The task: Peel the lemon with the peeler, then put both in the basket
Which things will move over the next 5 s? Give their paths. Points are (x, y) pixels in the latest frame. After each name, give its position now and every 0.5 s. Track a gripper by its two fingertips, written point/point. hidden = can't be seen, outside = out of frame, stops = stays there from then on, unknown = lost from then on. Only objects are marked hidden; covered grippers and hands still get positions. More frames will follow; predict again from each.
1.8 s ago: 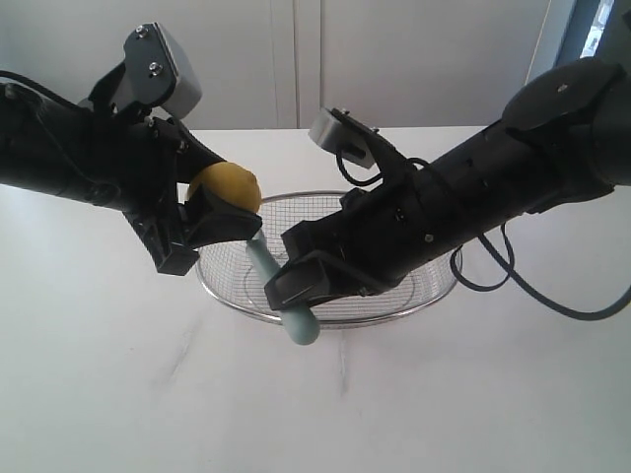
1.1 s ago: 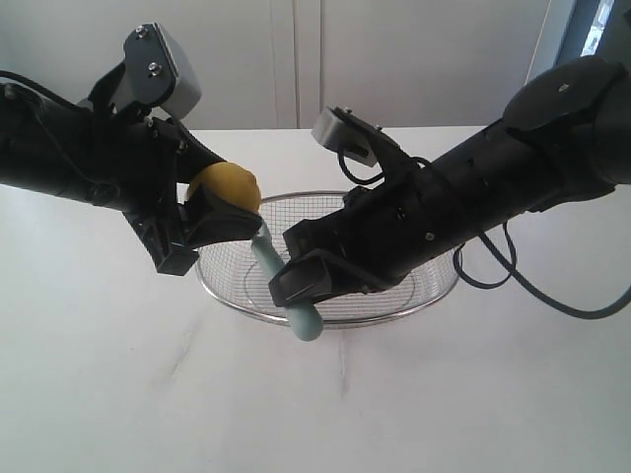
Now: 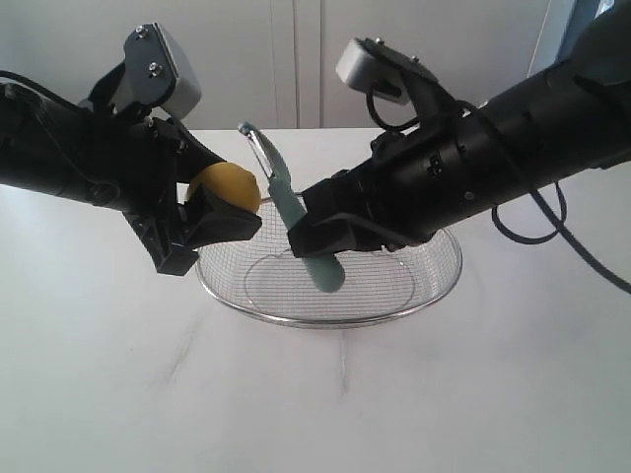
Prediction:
yellow lemon: (224, 194) (224, 194) (210, 213) (175, 223) (140, 233) (133, 235) stops
teal peeler: (292, 209) (352, 110) (409, 84) (389, 123) (370, 162) (362, 194) (358, 225) (356, 243) (356, 253) (355, 261) (351, 267)
robot's left gripper: (208, 171)/(240, 222) (208, 171)/(240, 222) (193, 193)/(230, 236) (114, 210)/(163, 246) stops
robot's right gripper: (301, 239)/(323, 237) (368, 164)/(392, 152) (426, 134)/(450, 114) (424, 141)/(449, 125) (390, 198)/(412, 187) (367, 237)/(386, 227) (368, 258)/(386, 248) (370, 266)/(387, 256) (374, 278)/(390, 265) (375, 287)/(390, 274) (369, 292)/(396, 269)

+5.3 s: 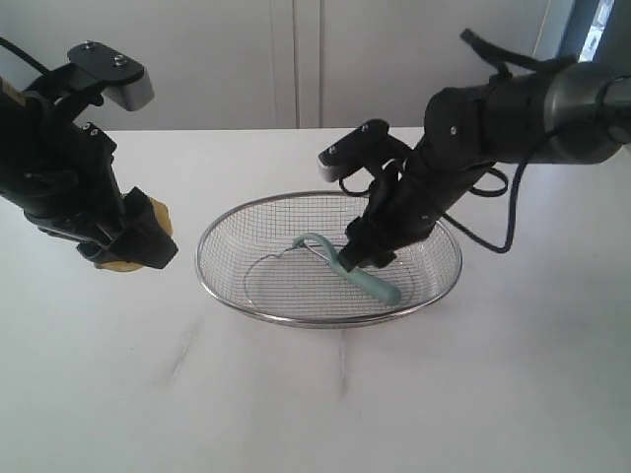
yellow lemon: (133, 235) (139, 230) (145, 225) (167, 220) (255, 215) (279, 232) (285, 249) (286, 252) (286, 255) (285, 262) (289, 260)
robot's left gripper: (113, 210)/(163, 244) (114, 205)/(164, 239) (117, 198)/(168, 232) (135, 203)/(184, 234) (249, 190)/(290, 217) (261, 220)/(299, 244) (260, 243)/(298, 267) (260, 245)/(297, 269) (260, 245)/(297, 270) (259, 256)/(294, 283) (259, 229)/(305, 261)
robot's right gripper: (365, 267)/(397, 239) (438, 181)/(452, 168) (447, 179)/(447, 179) (449, 189)/(450, 189) (449, 189)/(449, 189) (449, 189)/(449, 189) (449, 190)/(449, 190) (449, 191)/(449, 190) (449, 191)/(449, 191) stops

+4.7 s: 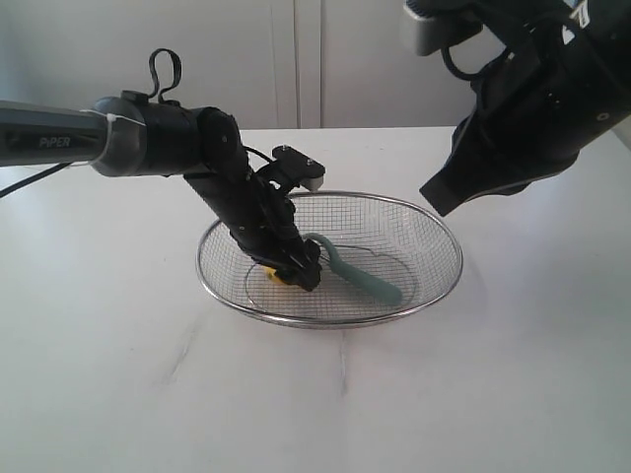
robot's left gripper: (257, 255)/(298, 285) (260, 198)/(308, 230) (233, 158)/(259, 182) (168, 153)/(171, 156) (63, 210)/(67, 213) outside stops
robot's right gripper: (450, 194)/(450, 194) (451, 195)/(451, 195) (451, 195)/(451, 195) (451, 195)/(451, 195) (451, 195)/(451, 195) (438, 185)/(438, 185) (435, 176)/(435, 176) (434, 178)/(434, 178) (441, 145)/(441, 145) (544, 181)/(544, 181) outside

